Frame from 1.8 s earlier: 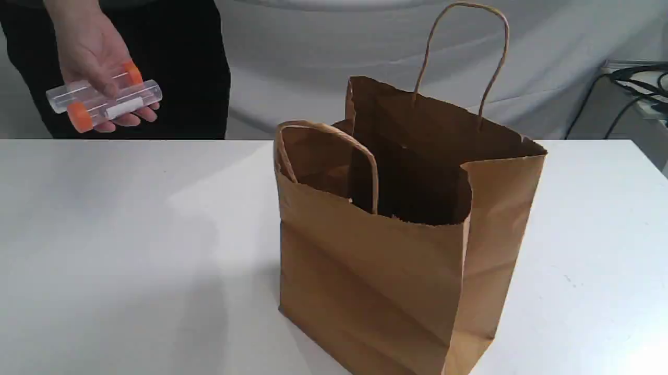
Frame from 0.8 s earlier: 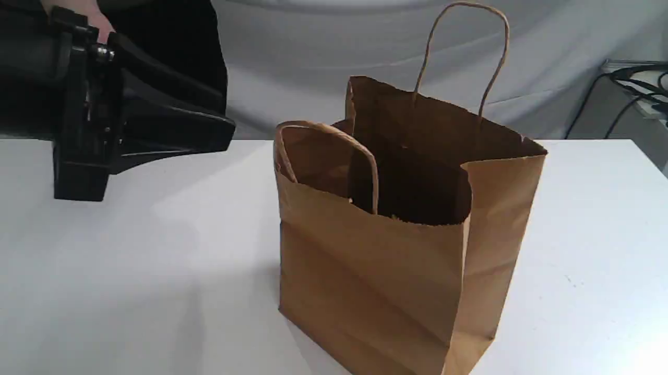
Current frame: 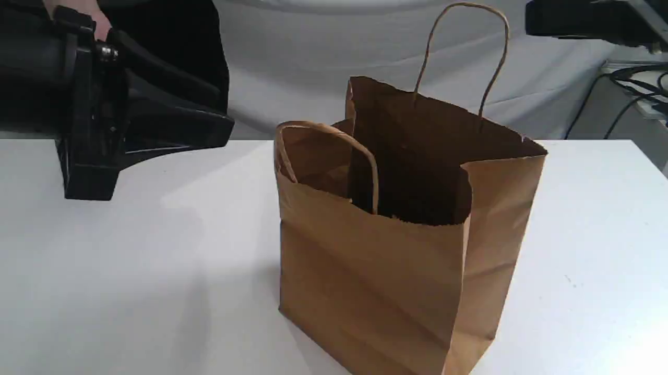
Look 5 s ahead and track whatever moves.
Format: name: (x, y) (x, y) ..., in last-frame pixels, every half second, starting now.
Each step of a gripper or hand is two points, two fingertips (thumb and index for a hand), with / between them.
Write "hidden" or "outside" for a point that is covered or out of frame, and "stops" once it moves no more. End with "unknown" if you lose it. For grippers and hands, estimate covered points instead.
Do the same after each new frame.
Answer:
left gripper: (232, 132)/(225, 102) (252, 140)/(240, 105) (265, 126)/(248, 92) (272, 138)/(259, 102) (266, 134)/(252, 101) (273, 59)/(262, 43) (303, 5)/(294, 0) (343, 7)/(335, 0) (392, 2)/(384, 0) (451, 54)/(447, 37) (448, 47)/(443, 32)
right gripper: (526, 29)/(527, 8) (509, 40)/(509, 20) (519, 83)/(517, 65) (492, 77)/(490, 58) (478, 85)/(476, 68) (513, 97)/(509, 75) (541, 111)/(535, 85) (540, 125)/(532, 97) (539, 128)/(529, 100) (554, 145)/(545, 118) (554, 144)/(544, 116)
hand on the left: (115, 96)/(157, 108) (117, 94)/(159, 106) (117, 92)/(159, 104) (117, 92)/(159, 104) (115, 92)/(157, 104) (101, 91)/(144, 100) (91, 90)/(137, 98) (93, 90)/(136, 96) (95, 90)/(136, 95) (102, 84)/(141, 91) (103, 87)/(142, 93)

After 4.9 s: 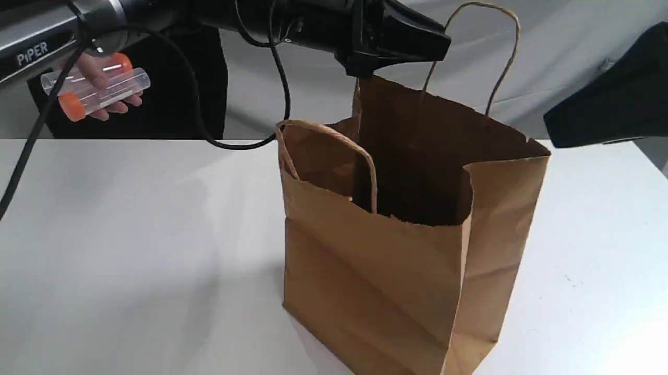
brown paper bag: (407, 229) (407, 228) (405, 224) (402, 222) (400, 220) (389, 216) (369, 212) (348, 211) (300, 210) (277, 217) (251, 214)
clear tube with orange cap: (104, 94) (99, 97) (105, 93) (107, 93) (108, 93) (121, 88) (129, 85) (131, 86) (133, 85) (136, 76) (136, 60)
clear tube with orange cap: (88, 75) (81, 77) (88, 75) (88, 77) (89, 78) (101, 71) (109, 68) (110, 69) (112, 69) (114, 66) (111, 58)
left gripper: (449, 47)/(445, 32) (445, 50)/(438, 32) (453, 57)/(447, 45) (446, 54)/(440, 41) (440, 52)/(434, 37) (428, 48)/(422, 34) (403, 40)/(397, 27) (374, 31)/(371, 21) (329, 32)/(327, 21) (286, 46)/(284, 34) (256, 60)/(254, 47)
right gripper: (554, 144)/(544, 116) (553, 144)/(543, 116) (522, 113)/(512, 81) (444, 178)/(448, 154) (383, 232)/(398, 213) (386, 235)/(400, 214) (391, 207)/(404, 185) (398, 160)/(410, 138) (369, 120)/(382, 97) (344, 116)/(356, 92) (316, 84)/(329, 62)
hand on the left: (104, 86)/(143, 93) (97, 90)/(137, 96) (102, 83)/(142, 95) (103, 84)/(144, 94) (106, 84)/(146, 93) (121, 78)/(159, 91) (130, 76)/(167, 91) (131, 78)/(168, 93) (133, 75)/(170, 93) (134, 65)/(168, 84) (128, 51)/(155, 66)

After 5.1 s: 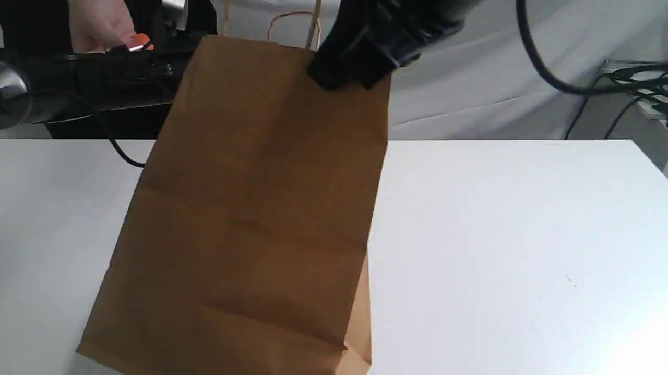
brown paper bag: (245, 214) (256, 210) (256, 222) (248, 238) (241, 246) (236, 247) (246, 221) (269, 179) (274, 176) (274, 196) (281, 198)
clear tube with orange cap: (136, 56) (98, 25) hidden hidden (157, 8) hidden hidden hidden (235, 179) hidden hidden
clear tube with orange cap: (111, 56) (97, 16) hidden hidden (168, 25) (166, 63) hidden hidden hidden hidden hidden
left gripper: (250, 63)/(248, 50) (248, 53)/(245, 40) (240, 51)/(238, 39) (222, 73)/(220, 60) (205, 95)/(203, 82) (202, 90)/(200, 78) (200, 52)/(197, 41) (199, 9)/(195, 0) (214, 13)/(212, 7) (228, 36)/(225, 23) (230, 30)/(228, 16)
right gripper: (311, 77)/(324, 56) (304, 68)/(316, 49) (272, 96)/(282, 75) (248, 112)/(257, 90) (242, 108)/(252, 86) (240, 109)/(250, 87) (257, 91)/(267, 70) (298, 105)/(309, 87) (325, 179)/(338, 161) (325, 201)/(338, 183) (318, 189)/(332, 171)
hand on the left: (127, 48)/(152, 63) (95, 29)/(127, 33) outside outside (177, 12)/(207, 44) (179, 23)/(213, 69) outside outside outside (25, 101)/(12, 124) (21, 106)/(18, 130)
hand on the right: outside outside outside outside outside outside outside outside (201, 25)/(212, 43) (177, 31)/(190, 57) outside

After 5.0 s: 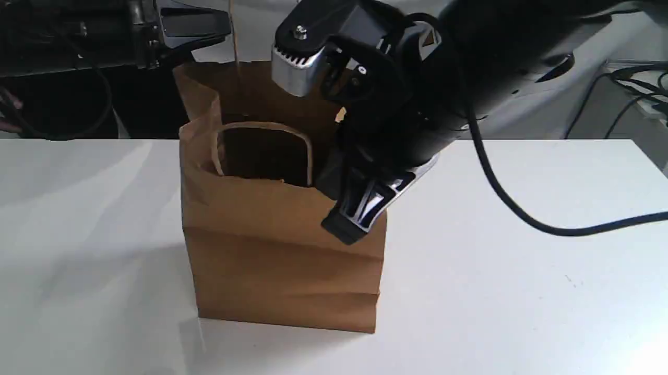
left gripper: (230, 30)/(228, 16) (212, 31)/(220, 10) (171, 22)/(177, 2) (141, 23)/(145, 4) (139, 23)/(142, 4) (128, 15)/(128, 0) outside outside outside outside outside
right gripper: (318, 189)/(332, 171) (317, 187)/(331, 169) (315, 185)/(329, 165) (315, 180)/(330, 153) (347, 131)/(356, 111) (459, 0)/(444, 0) outside (493, 83)/(503, 54) (492, 98)/(502, 71) (492, 112)/(501, 87) (492, 121)/(501, 97)
hand on the left: (21, 106)/(18, 130) outside outside (4, 122)/(2, 134) (6, 117)/(12, 136) outside (5, 118)/(12, 135) outside outside outside outside
hand on the right: outside outside outside (170, 27)/(187, 45) (179, 15)/(195, 34) (195, 9)/(229, 30) (185, 37)/(195, 46) outside outside outside outside

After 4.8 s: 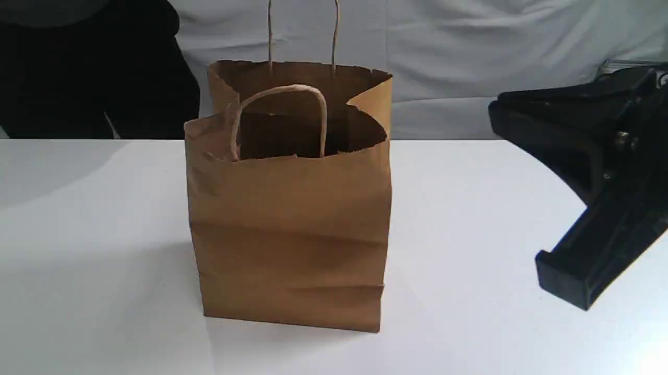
right gripper: (492, 121)/(501, 97) (492, 121)/(501, 97) (496, 224)/(505, 205) (508, 305)/(517, 288) (529, 318)/(538, 301) outside outside outside outside outside outside
hand on the left: outside outside outside outside (11, 112)/(14, 129) (53, 92)/(57, 109) (69, 88)/(73, 104) (44, 91)/(48, 105) (19, 104)/(15, 120) (32, 111)/(28, 126) (83, 92)/(83, 105)
hand on the right: outside outside (212, 36)/(224, 36) outside (205, 33)/(209, 45) (244, 33)/(246, 44) outside outside outside outside outside

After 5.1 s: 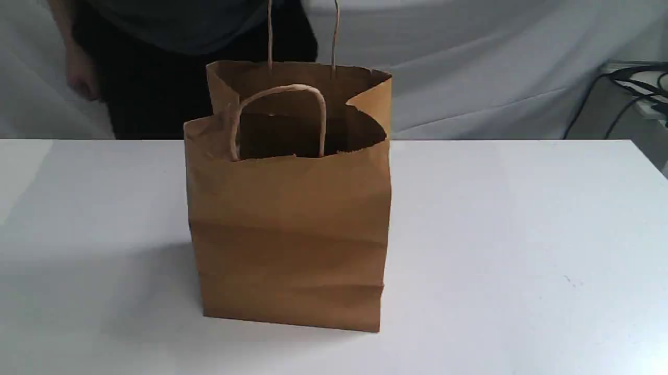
hand on the left: (95, 87)/(96, 100) (113, 79)/(116, 92) (132, 71)/(136, 83) (150, 63)/(156, 75) (190, 66)/(190, 82) (222, 67)/(218, 86) (224, 62)/(220, 81) (217, 68)/(212, 88) (204, 79)/(196, 91) (191, 82)/(181, 88) (190, 70)/(186, 80)
hand on the right: outside outside outside outside outside outside (456, 0)/(466, 3) (447, 0)/(458, 4) (425, 1)/(435, 4) (402, 0)/(411, 2) (400, 0)/(409, 2)

